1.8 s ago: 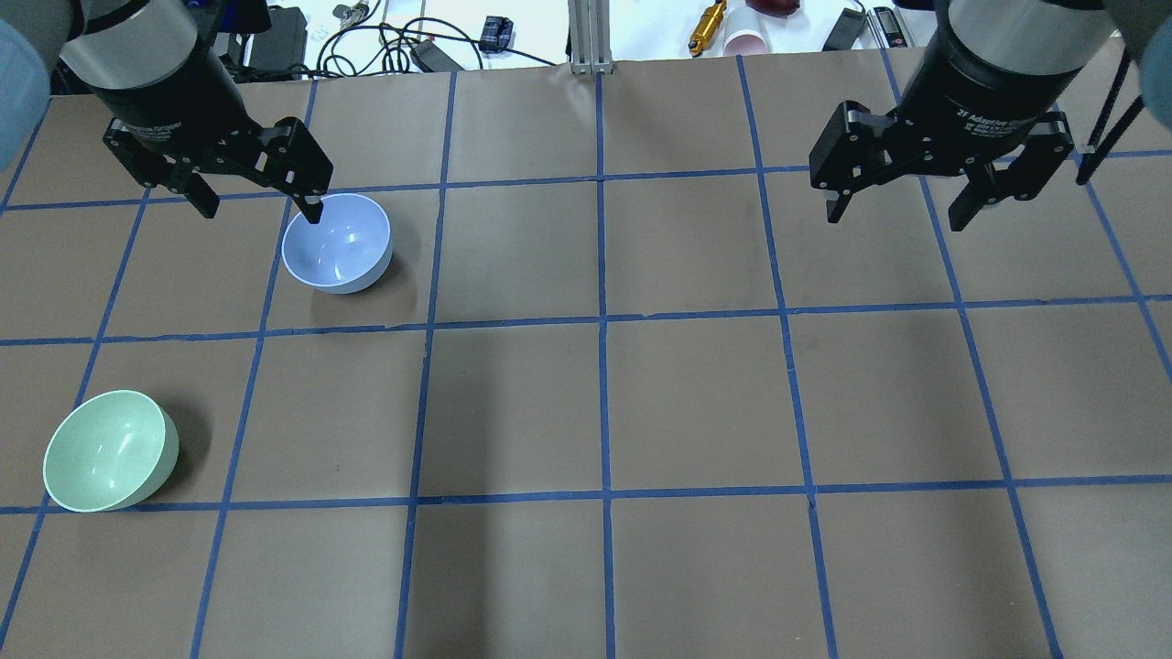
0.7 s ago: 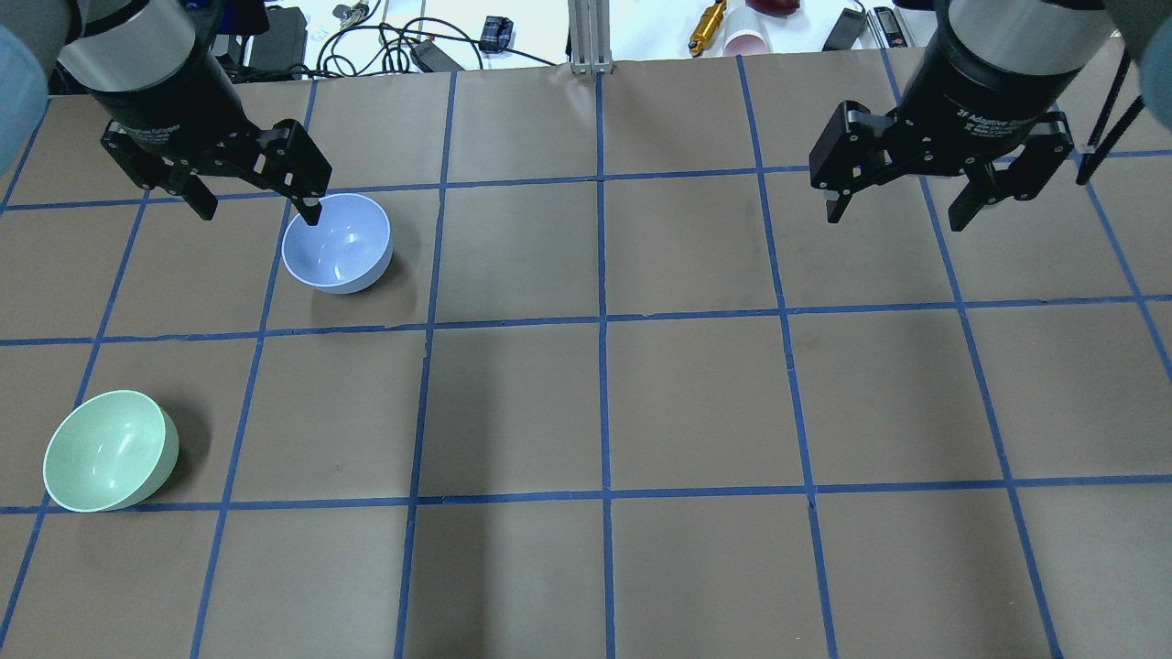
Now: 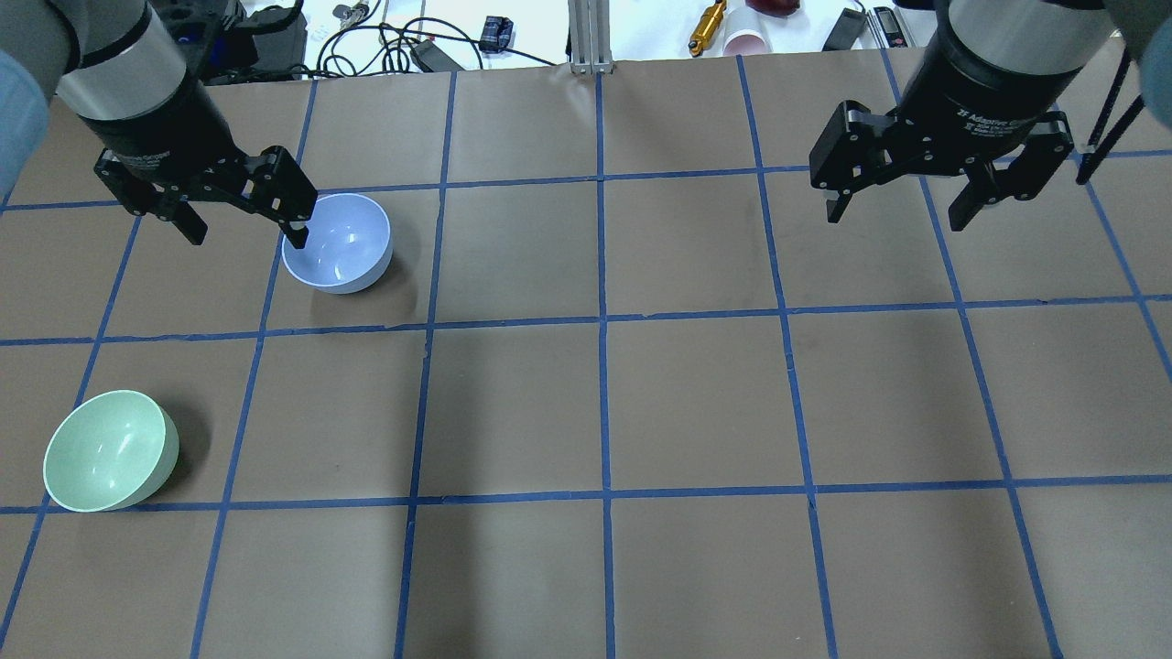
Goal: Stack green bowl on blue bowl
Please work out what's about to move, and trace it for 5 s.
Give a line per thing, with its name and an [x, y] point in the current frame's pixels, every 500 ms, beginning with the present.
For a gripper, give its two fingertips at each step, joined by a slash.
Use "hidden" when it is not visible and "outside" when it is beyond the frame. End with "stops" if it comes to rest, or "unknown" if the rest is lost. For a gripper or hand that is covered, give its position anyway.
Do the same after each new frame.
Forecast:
robot's left gripper: [204, 238]/[297, 241] [82, 273]/[170, 271] [2, 329]/[80, 323] outside/[52, 385] [4, 419]/[61, 419] [15, 436]/[67, 437] [38, 450]/[91, 452] [59, 460]/[110, 462] [63, 463]/[115, 464] [81, 468]/[114, 469] [95, 470]/[104, 471]

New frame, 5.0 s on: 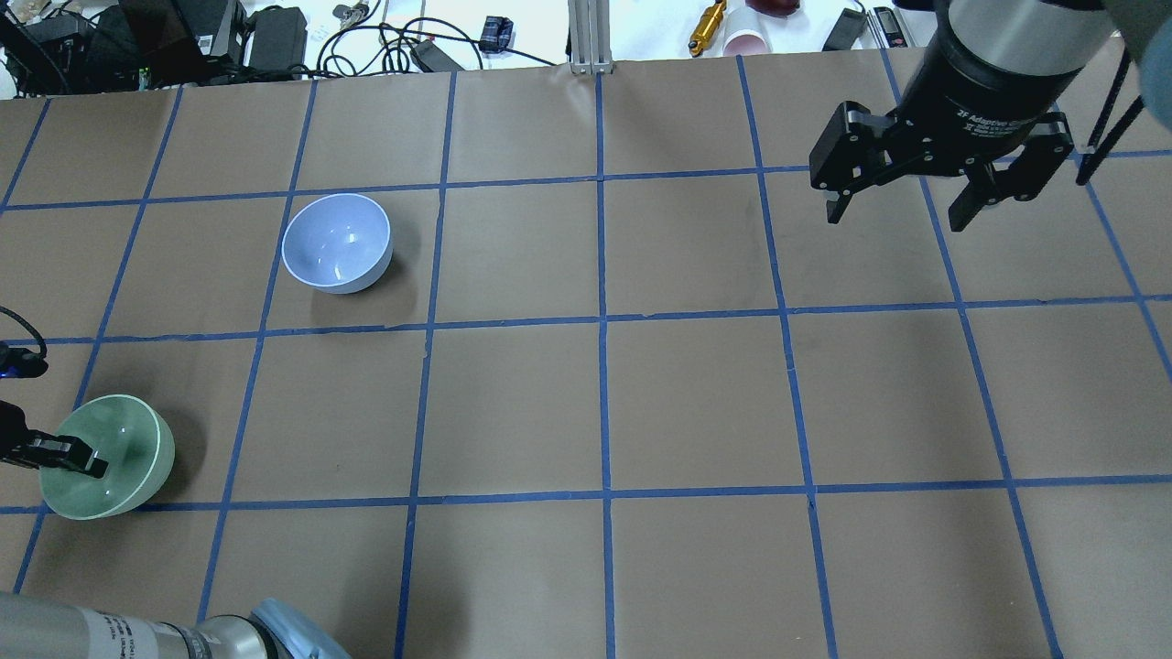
green bowl: [106, 456] [94, 435] [87, 382] [109, 310] [169, 250] [248, 221] [295, 193] [308, 195] [316, 202] [321, 211] [332, 236]
robot's left gripper: [94, 470]/[103, 470] [78, 447]/[85, 448] [60, 401]/[66, 401] [92, 329]/[98, 328] [141, 270]/[147, 268] [220, 247]/[227, 246] [268, 221]/[274, 219] [282, 214]/[288, 212] [288, 228]/[294, 226] [291, 236]/[298, 234] [267, 239]/[304, 227]

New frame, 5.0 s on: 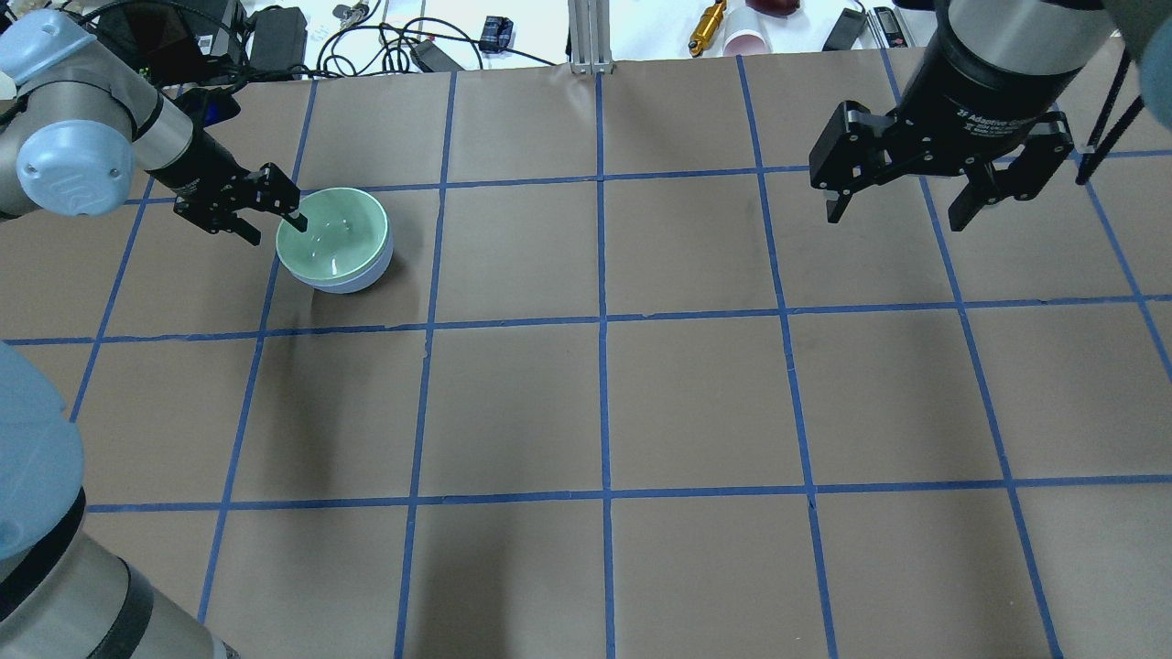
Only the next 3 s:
robot's left gripper: [263, 239]/[302, 227] [224, 230]/[285, 217] [241, 201]/[315, 202] [260, 197]/[343, 200] stops

